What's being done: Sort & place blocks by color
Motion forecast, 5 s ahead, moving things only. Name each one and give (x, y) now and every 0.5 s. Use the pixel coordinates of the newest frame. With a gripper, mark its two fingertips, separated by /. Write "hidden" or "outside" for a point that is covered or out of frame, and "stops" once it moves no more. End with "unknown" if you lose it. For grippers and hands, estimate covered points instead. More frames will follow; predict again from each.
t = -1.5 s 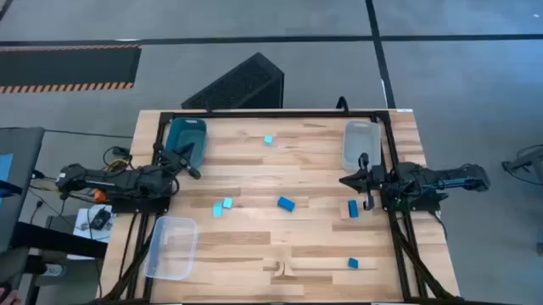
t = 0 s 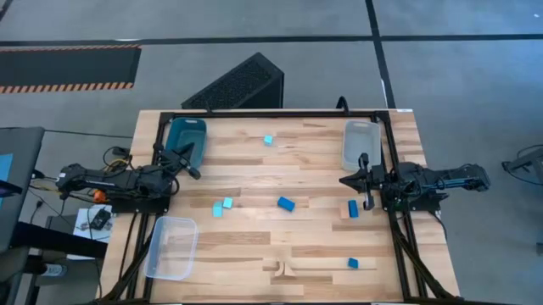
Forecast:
robot's left gripper: (194, 143)/(194, 143) (194, 143)/(194, 143) (197, 141)/(197, 141) (202, 139)/(202, 139) (208, 140)/(208, 140) (205, 135)/(206, 136) (212, 143)/(215, 148) (222, 166)/(223, 170) (222, 165)/(224, 170) (225, 166)/(227, 171) (226, 168)/(229, 172)
robot's right gripper: (339, 181)/(339, 179) (339, 181)/(339, 179) (340, 173)/(340, 171) (350, 164)/(350, 162) (336, 168)/(336, 168) (330, 159)/(330, 158) (324, 172)/(327, 165) (334, 190)/(337, 182) (358, 200)/(367, 195) (351, 208)/(362, 202) (352, 214)/(360, 208)

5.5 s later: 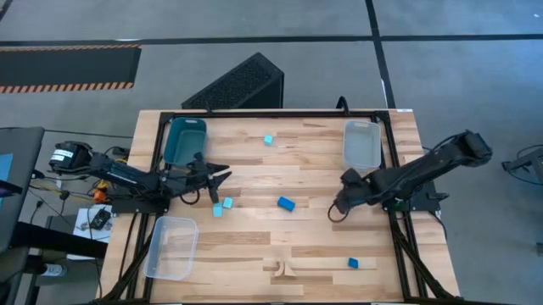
blue cylinder block: hidden hidden (284, 203) (286, 202) (289, 201) (273, 186) (230, 152) (202, 138) (198, 137) hidden (200, 144)
robot's left gripper: (230, 167)/(233, 172) (257, 179)/(258, 192) (288, 196)/(285, 211) (292, 208)/(289, 219) (292, 210)/(290, 216) (283, 186)/(284, 192) (228, 148)/(232, 152) (200, 140)/(205, 143) (191, 142)/(196, 144) (188, 142)/(196, 144) (198, 140)/(205, 145)
robot's right gripper: (344, 193)/(349, 189) (293, 194)/(294, 186) (283, 208)/(282, 199) (284, 212)/(282, 203) (285, 214)/(282, 204) (289, 188)/(292, 175) (289, 186)/(293, 174) (289, 182)/(293, 171) (289, 178)/(294, 167) (292, 180)/(296, 168) (299, 180)/(304, 171)

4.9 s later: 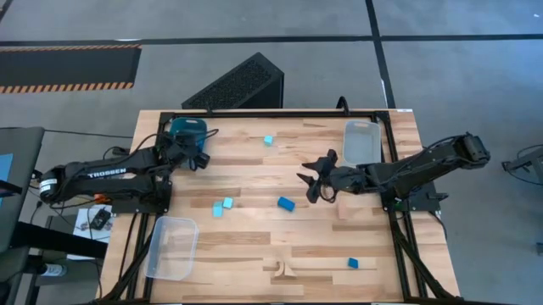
blue rectangular block: (286, 203) (286, 203) (286, 203) (286, 202) (284, 201) (276, 204) (271, 205) (271, 208) (263, 191) (231, 156) (199, 135)
robot's left gripper: (193, 139)/(201, 144) (231, 163)/(233, 172) (235, 169)/(236, 180) (243, 173)/(245, 187) (250, 179)/(251, 193) (263, 189)/(263, 202) (268, 200)/(265, 214) (271, 200)/(268, 212) (267, 198)/(267, 205) (225, 146)/(231, 152) (186, 136)/(192, 138)
robot's right gripper: (297, 176)/(303, 166) (294, 207)/(299, 197) (291, 217)/(297, 204) (288, 209)/(297, 196) (285, 208)/(289, 197) (276, 209)/(277, 202) (272, 211)/(273, 203) (271, 214)/(272, 206) (272, 213)/(272, 203) (290, 187)/(294, 175) (298, 188)/(303, 178)

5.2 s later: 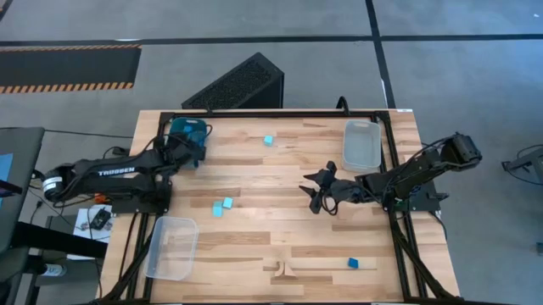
blue rectangular block: (191, 132) (187, 137) hidden (185, 142) stops
blue triangular block: (353, 263) (353, 263) (353, 263) (353, 263) (353, 263) (351, 263) (328, 248) (299, 236) (281, 219) (273, 207) (267, 197)
robot's left gripper: (183, 138)/(189, 139) (182, 135)/(190, 137) (218, 125)/(225, 130) (255, 154)/(257, 163) (264, 156)/(266, 166) (265, 156)/(266, 166) (267, 177)/(265, 187) (267, 196)/(264, 206) (268, 193)/(266, 204) (268, 196)/(266, 206) (274, 189)/(272, 202)
robot's right gripper: (299, 187)/(304, 177) (302, 187)/(307, 178) (307, 198)/(309, 190) (345, 222)/(348, 213) (354, 264)/(360, 252) (351, 272)/(356, 260) (333, 251)/(333, 249) (300, 236)/(300, 236) (287, 220)/(287, 219) (276, 205)/(276, 204) (274, 198)/(274, 198)

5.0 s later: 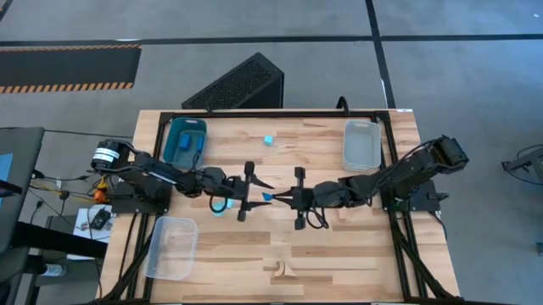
blue triangular block: (267, 197) (268, 186) (252, 147) (210, 121) hidden hidden hidden hidden (193, 145) stops
robot's left gripper: (274, 189)/(272, 202) (274, 184)/(274, 187) (255, 145)/(256, 148) (211, 122)/(214, 123) (189, 127)/(192, 128) (190, 135)/(195, 137) (211, 124)/(219, 129) (239, 139)/(245, 149) (249, 165)/(253, 176) (252, 177)/(255, 188) (253, 177)/(256, 187)
robot's right gripper: (274, 198)/(274, 198) (276, 187)/(276, 184) (290, 163)/(295, 154) (318, 157)/(323, 149) (320, 165)/(325, 157) (326, 169)/(333, 161) (315, 189)/(321, 180) (289, 178)/(295, 168) (296, 198)/(300, 188) (337, 213)/(346, 204) (338, 217)/(350, 209)

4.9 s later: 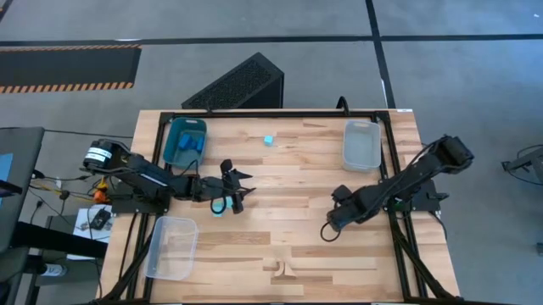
natural wood rectangular block: hidden hidden hidden (278, 189) (269, 194) (264, 193) (262, 191) (260, 188) (249, 181) (235, 175) hidden
robot's left gripper: (253, 177)/(256, 188) (254, 177)/(257, 188) (258, 181)/(260, 192) (260, 192)/(259, 203) (255, 185)/(257, 197) (257, 189)/(257, 202) (262, 185)/(262, 197) (262, 186)/(262, 192) (255, 173)/(257, 179) (226, 170)/(229, 176) (202, 183)/(205, 188)
robot's right gripper: (339, 215)/(351, 207) (334, 219)/(342, 209) (318, 208)/(320, 203) (277, 195)/(279, 188) (262, 200)/(262, 191) (256, 198)/(256, 190) (256, 198)/(256, 189) (256, 197)/(256, 189) (259, 188)/(262, 174) (266, 170)/(270, 158) (262, 172)/(265, 160)

